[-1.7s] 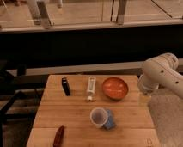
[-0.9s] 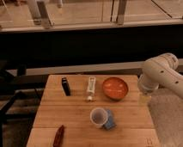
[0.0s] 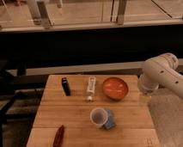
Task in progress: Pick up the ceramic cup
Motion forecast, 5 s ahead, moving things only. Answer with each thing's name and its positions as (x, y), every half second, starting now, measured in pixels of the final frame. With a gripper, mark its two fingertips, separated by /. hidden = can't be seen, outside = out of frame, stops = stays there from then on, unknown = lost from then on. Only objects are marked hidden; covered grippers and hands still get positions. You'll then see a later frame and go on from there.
robot's right gripper: (141, 105)/(136, 84) (141, 105)/(135, 85) (133, 108)/(126, 87) (128, 111)/(118, 90) (123, 113)/(111, 92) (118, 116)/(103, 96) (110, 118)/(95, 99) (110, 119)/(93, 100) (110, 119)/(93, 102) (109, 120)/(91, 104) (109, 122)/(91, 106)

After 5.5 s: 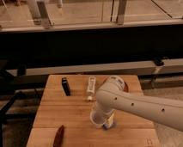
translucent white cup: (99, 118) (99, 118) (99, 117) (99, 117) (98, 116) (96, 115) (94, 115) (94, 114) (93, 113) (93, 112) (92, 111)
robot's right gripper: (109, 124)/(90, 109) (109, 126)/(90, 111) (109, 127)/(91, 112) (108, 127)/(91, 113) (104, 125)/(94, 117) (99, 120)/(98, 119) (99, 119)/(98, 118) (98, 118)/(97, 117) (98, 117)/(97, 116) (98, 116)/(96, 115) (98, 115)/(96, 114)

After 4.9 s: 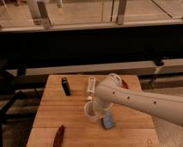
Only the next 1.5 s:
robot's right gripper: (98, 116)/(96, 115) (97, 114)/(96, 113) (97, 113)/(96, 112) (97, 112)/(96, 111)

